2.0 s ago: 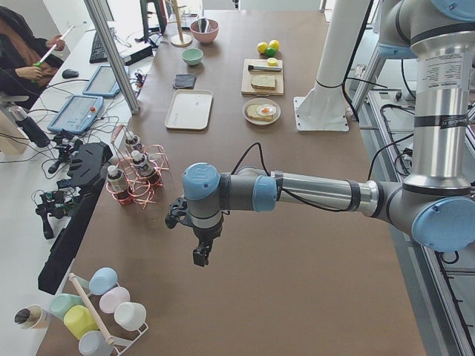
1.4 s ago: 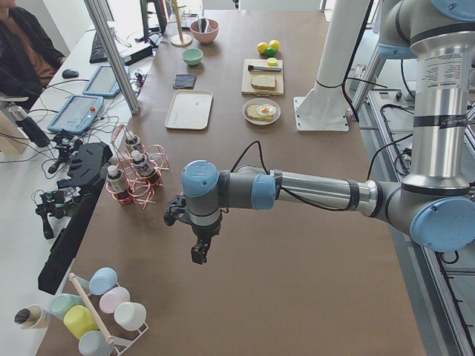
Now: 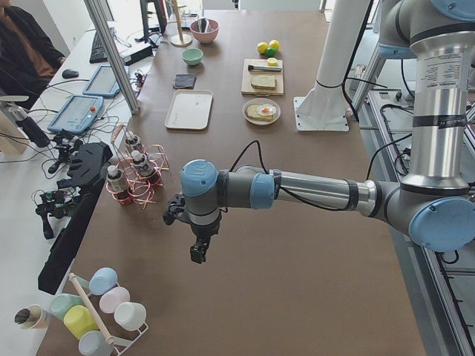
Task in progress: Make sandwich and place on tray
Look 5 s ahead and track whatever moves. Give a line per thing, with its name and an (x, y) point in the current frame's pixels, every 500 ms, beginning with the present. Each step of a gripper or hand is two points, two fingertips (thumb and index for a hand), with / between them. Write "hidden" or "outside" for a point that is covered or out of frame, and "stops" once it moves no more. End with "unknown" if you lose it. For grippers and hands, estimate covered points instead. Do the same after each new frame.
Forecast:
robot's left gripper: (203, 259)/(215, 234) (202, 258)/(214, 234) (202, 259)/(214, 234) (203, 259)/(215, 234) (202, 258)/(214, 233) (201, 257)/(214, 233) (200, 256)/(212, 231) (195, 250)/(208, 226) (175, 215)/(192, 194) (166, 162)/(183, 145) (171, 149)/(184, 132)
robot's right gripper: (237, 10)/(235, 4) (237, 10)/(234, 4) (237, 10)/(234, 4) (237, 9)/(234, 4) (237, 9)/(234, 4) (236, 9)/(233, 4) (234, 9)/(231, 3) (232, 8)/(229, 2) (228, 6)/(223, 1) (222, 5)/outside (219, 8)/(214, 3)

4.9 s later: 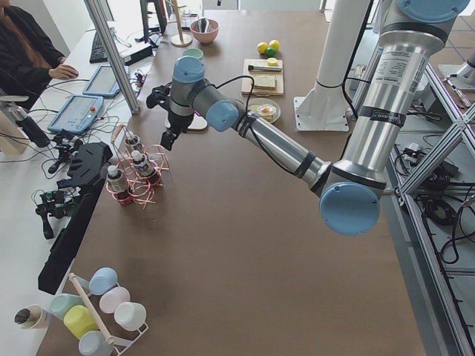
robot's left gripper: (169, 149)/(183, 134) (181, 136)/(189, 118) (191, 126)/(197, 107) (201, 121)/(205, 103) (210, 116)/(212, 98) (219, 116)/(220, 98) stops
robot's right gripper: (219, 7)/(214, 2) (220, 10)/(215, 5) (222, 13)/(217, 10) (223, 26)/(218, 24) (227, 45)/(226, 44) (238, 56)/(239, 55) (250, 70)/(250, 68) (259, 74)/(257, 71) (264, 77)/(262, 73) stops

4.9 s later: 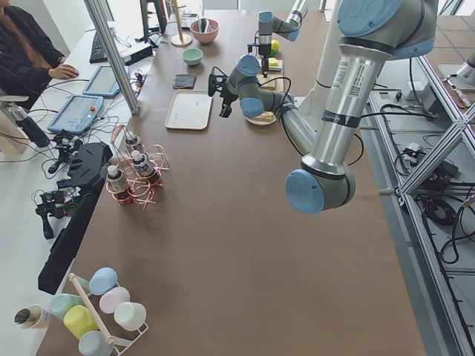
robot's right gripper: (265, 79)/(264, 76) (265, 80)/(264, 78) (264, 78)/(264, 78) (263, 69)/(262, 69) (260, 67)/(260, 67) (259, 74)/(259, 74) (266, 85)/(266, 85) (269, 92)/(269, 92) (267, 96)/(267, 96) (264, 99)/(264, 100) (263, 100)/(264, 100)

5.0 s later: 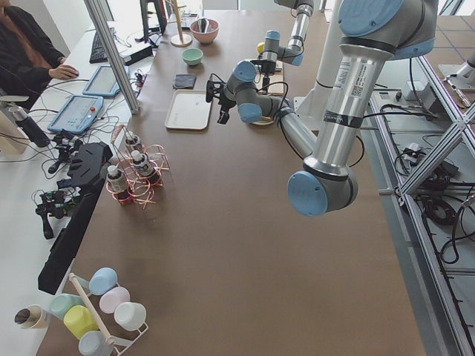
human hand on the left: (72, 67)/(79, 72) (78, 59)/(85, 61) (85, 50)/(92, 50) (91, 41)/(98, 39) (94, 39)/(100, 36) (94, 43)/(100, 40) (93, 47)/(100, 44) (93, 48)/(100, 46) (93, 44)/(100, 42) (85, 52)/(93, 48) (78, 60)/(86, 58)
robot's left gripper: (219, 123)/(220, 106) (219, 121)/(220, 104) (222, 118)/(222, 101) (233, 117)/(234, 100) (244, 121)/(245, 104) (248, 124)/(249, 108) (255, 127)/(256, 111) (256, 129)/(257, 114) (258, 131)/(259, 115) (259, 128)/(259, 115) (256, 126)/(256, 118)
robot's right gripper: (263, 100)/(264, 100) (260, 93)/(261, 96) (245, 76)/(247, 80) (231, 64)/(233, 65) (225, 56)/(226, 54) (223, 43)/(220, 39) (220, 36)/(217, 32) (220, 33)/(218, 28) (223, 29)/(221, 25) (226, 21)/(222, 16) (226, 20)/(222, 14)

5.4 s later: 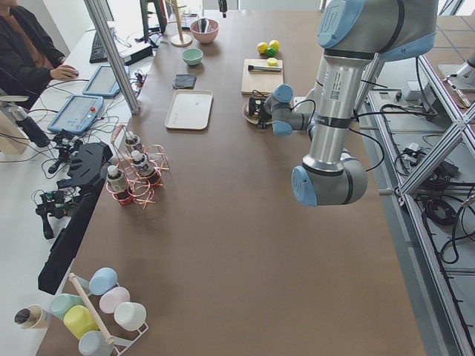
plain bread slice: (261, 108) (261, 108) (261, 108) (261, 108) (261, 108) (257, 104) (246, 99) (232, 97) (218, 94) (205, 94) (194, 95)
round white plate: (261, 111) (261, 111) (261, 111) (261, 111) (261, 111) (258, 107) (247, 102) (234, 99) (220, 97) (208, 96) (197, 97)
bread slice with fried egg: (261, 112) (261, 112) (261, 112) (261, 112) (261, 111) (257, 108) (246, 103) (232, 101) (219, 98) (206, 98) (195, 99)
human hand on the left: (72, 67)/(79, 72) (72, 67)/(79, 72) (82, 52)/(89, 52) (91, 38)/(98, 37) (94, 36)/(100, 38) (94, 36)/(100, 39) (91, 40)/(98, 42) (88, 47)/(95, 47) (85, 54)/(92, 52) (80, 59)/(87, 59) (74, 63)/(81, 66)
robot's left gripper: (257, 127)/(257, 119) (260, 128)/(260, 121) (262, 128)/(262, 122) (262, 128)/(262, 123) (262, 126)/(262, 125) (258, 122)/(258, 121) (250, 116)/(250, 115) (236, 110)/(236, 110) (222, 108)/(222, 108) (211, 108)/(211, 108) (202, 109)/(202, 108)
robot's right gripper: (225, 19)/(222, 14) (225, 19)/(223, 13) (226, 17)/(224, 11) (228, 15)/(225, 10) (229, 14)/(226, 8) (229, 10)/(227, 4) (229, 7)/(228, 1) (233, 2)/outside outside stops

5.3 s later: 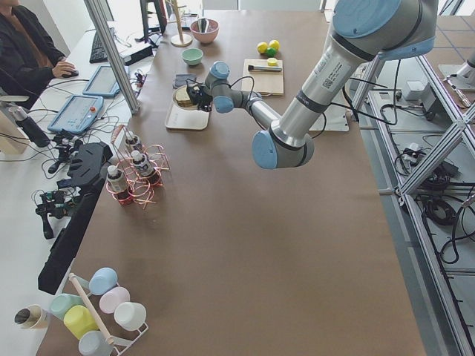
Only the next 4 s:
plain bread slice: (188, 96) (188, 98) (188, 100) (189, 102) stops
round white plate: (191, 98) (191, 100) (192, 102) (192, 105) (191, 105) (191, 107) stops
bread slice with fried egg: (189, 99) (189, 102) (189, 104) (189, 106) stops
robot's left gripper: (199, 110)/(199, 110) (199, 112)/(199, 112) (199, 115)/(199, 114) (201, 117)/(201, 116) (200, 117)/(200, 116) (201, 119)/(199, 115) (196, 120)/(190, 106) (192, 119)/(188, 103) (188, 123)/(186, 106)
robot's right gripper: outside outside outside outside (227, 2)/outside stops

